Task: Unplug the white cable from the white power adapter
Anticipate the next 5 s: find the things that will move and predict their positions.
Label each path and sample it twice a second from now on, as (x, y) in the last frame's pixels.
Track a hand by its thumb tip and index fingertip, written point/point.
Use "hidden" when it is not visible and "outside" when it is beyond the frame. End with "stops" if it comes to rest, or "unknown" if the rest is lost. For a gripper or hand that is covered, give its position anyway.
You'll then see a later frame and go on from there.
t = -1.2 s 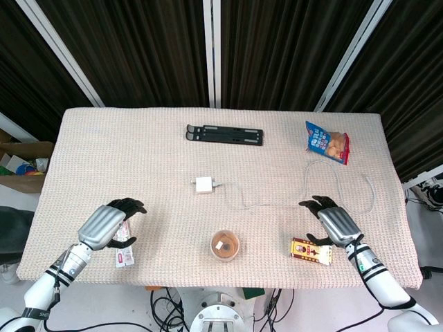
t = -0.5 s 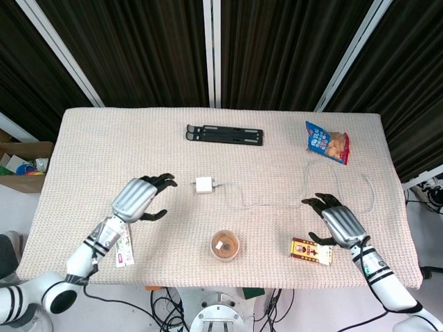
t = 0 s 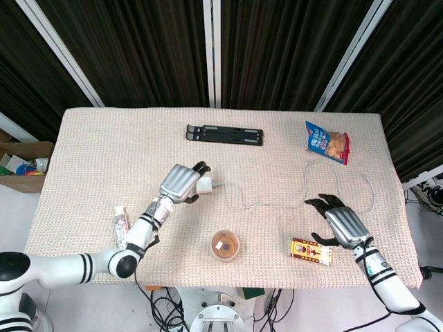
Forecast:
left robot hand: (198, 196)/(210, 169) (204, 192)/(215, 166) (201, 186)/(209, 162) (202, 186)/(207, 166) (202, 186)/(205, 167) (203, 186)/(205, 169) (204, 190)/(205, 172) (207, 192)/(208, 173) stops
right robot hand: (312, 234)/(305, 202) (316, 234)/(309, 202) (317, 233)/(312, 201) (317, 233)/(312, 201) (317, 232)/(311, 200) (306, 221)/(302, 189) (271, 200)/(269, 173) (236, 192)/(236, 174) (225, 190)/(227, 177) (221, 188)/(223, 179) (221, 187)/(223, 181)

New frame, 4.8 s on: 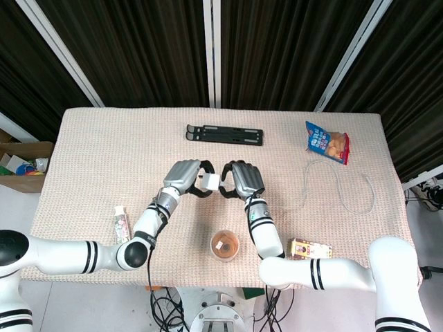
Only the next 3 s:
white power adapter: (210, 182) (208, 181) (198, 177) (194, 175) stops
left robot hand: (211, 192)/(213, 173) (208, 190)/(210, 172) (198, 186)/(199, 169) (181, 178)/(186, 156) (140, 175)/(145, 150) (88, 201)/(89, 173) (59, 226)/(57, 198)
right robot hand: (221, 187)/(223, 181) (220, 187)/(223, 181) (237, 183)/(240, 177) (239, 182)/(241, 168) (261, 177)/(265, 149) (318, 200)/(328, 160) (362, 226)/(376, 183)

